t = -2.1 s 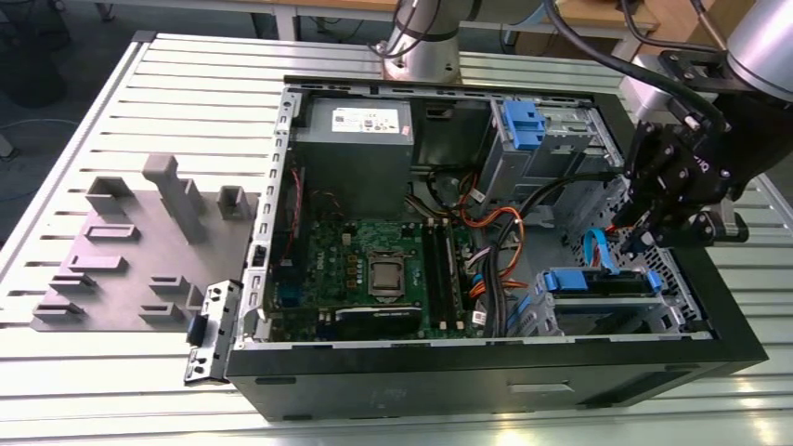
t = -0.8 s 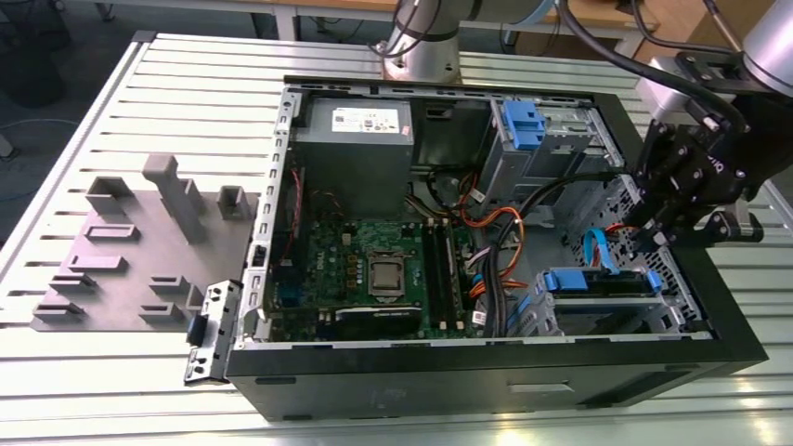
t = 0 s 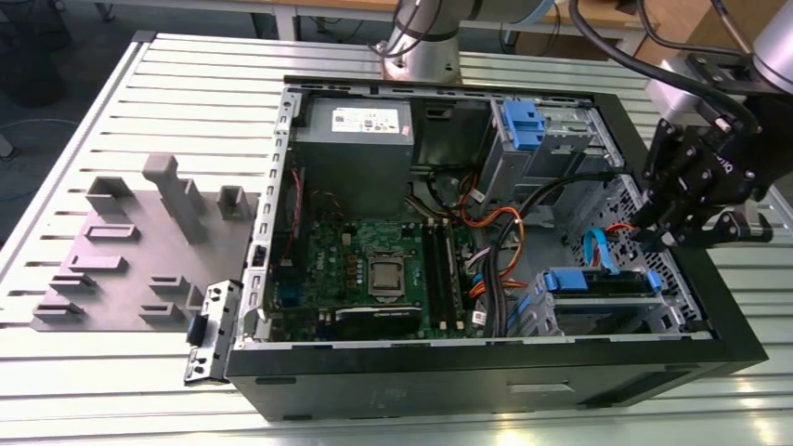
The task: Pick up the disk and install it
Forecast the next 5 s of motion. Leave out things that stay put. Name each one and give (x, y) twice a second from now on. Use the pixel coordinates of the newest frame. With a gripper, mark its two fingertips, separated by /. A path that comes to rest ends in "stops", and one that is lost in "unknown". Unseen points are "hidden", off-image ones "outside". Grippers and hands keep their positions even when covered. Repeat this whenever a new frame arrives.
gripper: (645, 225)/(657, 247) (646, 225)/(657, 247) (646, 225)/(657, 247) (647, 228)/(655, 244) (649, 234)/(652, 239) (649, 234)/(652, 239) (648, 234)/(651, 239) (643, 236)/(646, 241) (643, 242)/(645, 248) (647, 252)/(649, 258) (649, 259)/(652, 265)

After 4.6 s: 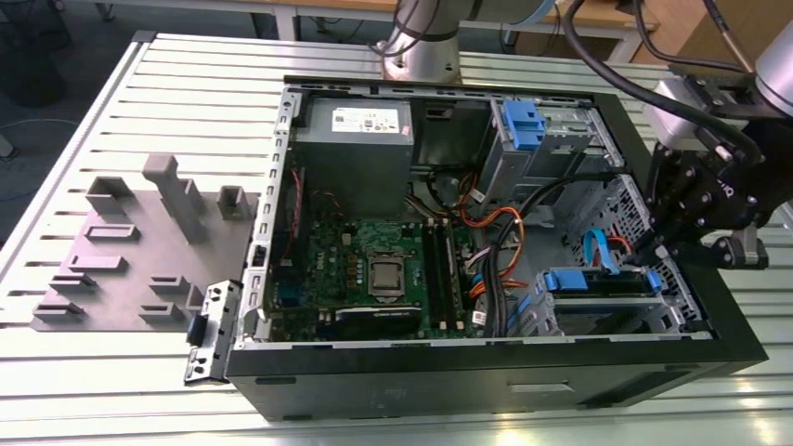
gripper: (647, 254)/(650, 260) (649, 260)/(652, 266) (651, 265)/(654, 271) (651, 270)/(654, 276) stops

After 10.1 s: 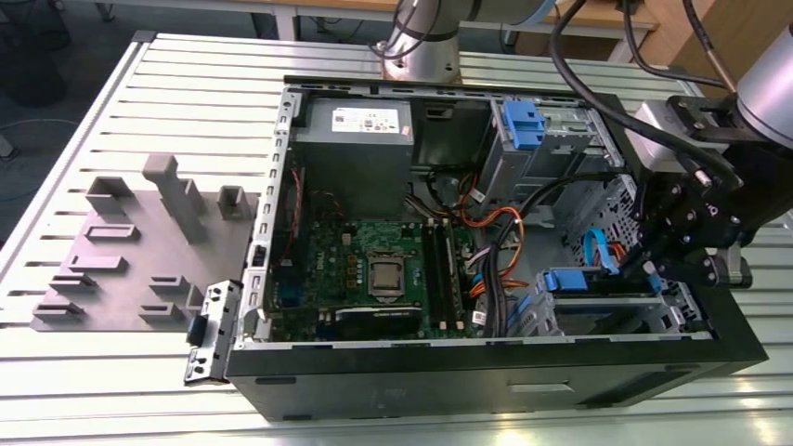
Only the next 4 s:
gripper: (636, 267)/(639, 273) (634, 269)/(637, 275) (634, 269)/(636, 275) (633, 269)/(637, 276) (632, 266)/(638, 279) (640, 258)/(646, 271) (649, 249)/(656, 262) stops

